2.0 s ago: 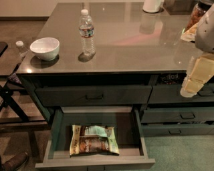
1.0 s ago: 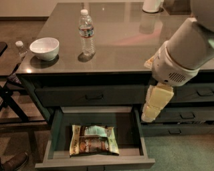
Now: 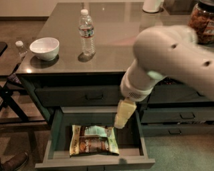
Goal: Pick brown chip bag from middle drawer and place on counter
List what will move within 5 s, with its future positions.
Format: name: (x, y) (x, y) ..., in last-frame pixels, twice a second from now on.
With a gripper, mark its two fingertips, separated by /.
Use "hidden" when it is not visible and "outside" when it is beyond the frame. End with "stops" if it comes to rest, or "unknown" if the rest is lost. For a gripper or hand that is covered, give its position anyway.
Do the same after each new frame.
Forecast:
robot gripper: (118, 127)/(122, 88) (111, 129)/(115, 94) (104, 132)/(108, 100) (94, 137)/(100, 108) (92, 140)/(98, 112) (89, 144)/(94, 118) (87, 150)/(92, 125) (89, 152)/(94, 128) (93, 154)/(98, 130) (91, 151)/(96, 127) (89, 148)/(94, 125)

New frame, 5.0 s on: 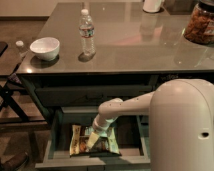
brown chip bag: (94, 140) (94, 140) (94, 140) (94, 140) (92, 141) (92, 140) (92, 140) (92, 139) (98, 139) (105, 139) (110, 137)
robot gripper: (89, 148)/(94, 125) (93, 152)/(98, 128) (97, 155)/(102, 132) (98, 154)/(101, 134) (100, 148)/(101, 140) (100, 147)/(101, 141) (100, 146)/(101, 142) (100, 145)/(101, 141) (105, 143)/(106, 139) (111, 140)/(112, 136) (115, 138)/(116, 135)

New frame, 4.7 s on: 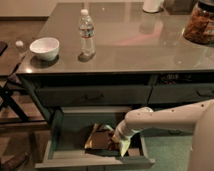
brown chip bag: (108, 139) (111, 137) (118, 133) (126, 129) (133, 125) (139, 121) (144, 117) (152, 110) (154, 105) (157, 98) (161, 89)
robot gripper: (113, 139)/(114, 136) (116, 138)/(117, 134) (123, 135)/(124, 131) (132, 132)/(133, 128) (139, 128)/(141, 124) (145, 124)/(147, 120) (151, 119)/(153, 116) (160, 112)/(162, 109) (163, 108)/(165, 104) (168, 100)/(170, 96) (173, 91)/(175, 87)

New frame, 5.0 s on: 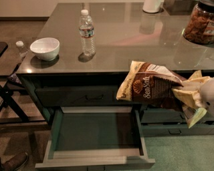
brown chip bag: (161, 89) (154, 78) (150, 69) (147, 60) (141, 51) (136, 46) (130, 45) (125, 45) (124, 46) stops
robot gripper: (173, 91)/(175, 87) (165, 79)/(167, 75) (161, 68)/(162, 65) (157, 59)/(159, 55) (151, 49)/(153, 46) (145, 43)/(146, 40) (138, 42)/(139, 38) (132, 41)/(133, 37) (131, 42)/(133, 39) (131, 44)/(133, 41) (131, 45)/(133, 40)

